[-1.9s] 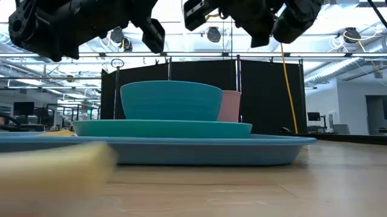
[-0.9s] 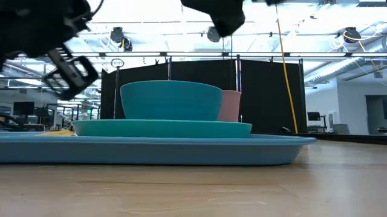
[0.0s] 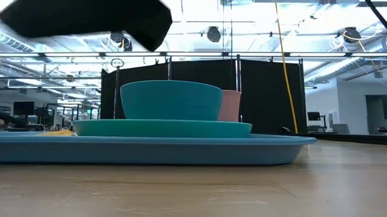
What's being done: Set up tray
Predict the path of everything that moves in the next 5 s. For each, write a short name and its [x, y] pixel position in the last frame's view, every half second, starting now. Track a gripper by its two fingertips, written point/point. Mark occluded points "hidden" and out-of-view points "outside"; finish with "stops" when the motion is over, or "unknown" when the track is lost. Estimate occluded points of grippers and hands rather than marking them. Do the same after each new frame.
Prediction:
knife with cream handle: hidden hidden hidden hidden hidden hidden hidden [20, 183] [32, 57] hidden hidden
robot's right gripper: outside/[29, 59] outside outside outside outside outside outside outside outside outside outside

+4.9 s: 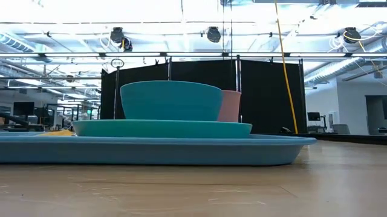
robot's right gripper: outside outside outside outside outside outside outside outside outside outside [188, 4]/[165, 33]

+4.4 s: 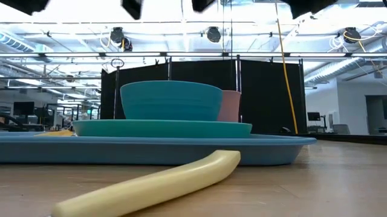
knife with cream handle: [132, 194] [132, 194] [129, 193] [124, 190] [119, 188] [154, 105] [200, 1] hidden hidden hidden hidden
robot's right gripper: outside outside/[172, 6] [226, 144]/[177, 140] [210, 201]/[166, 182] outside [146, 189]/[141, 186] outside outside outside outside outside

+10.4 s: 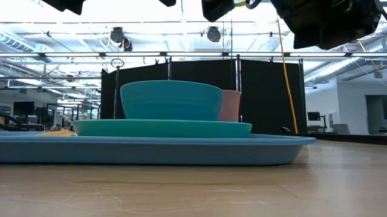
knife with cream handle: hidden hidden hidden hidden hidden hidden hidden hidden hidden [70, 49] [57, 75]
robot's left gripper: outside outside outside outside outside outside outside outside outside [89, 31]/[88, 28] [70, 66]/[70, 64]
robot's right gripper: outside outside outside outside outside outside outside outside outside/[168, 5] outside outside

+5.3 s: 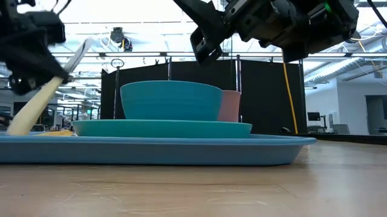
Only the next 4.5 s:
knife with cream handle: [48, 90] [49, 106] [59, 107] [63, 109] [70, 114] [75, 117] [74, 116] [71, 113] [66, 116] [59, 122]
robot's left gripper: [69, 79]/[69, 76] [70, 99]/[70, 96] [81, 100]/[81, 97] [83, 106]/[83, 104] [90, 116]/[91, 113] [93, 115]/[94, 113] [95, 114]/[96, 111] [92, 108]/[93, 105] [84, 113]/[85, 110] [76, 120]/[77, 118]
robot's right gripper: outside/[170, 6] outside/[169, 8] outside/[169, 9] outside/[169, 9] outside/[169, 9] outside/[169, 9] outside/[170, 9] outside/[170, 14] outside/[170, 16] outside/[168, 18]

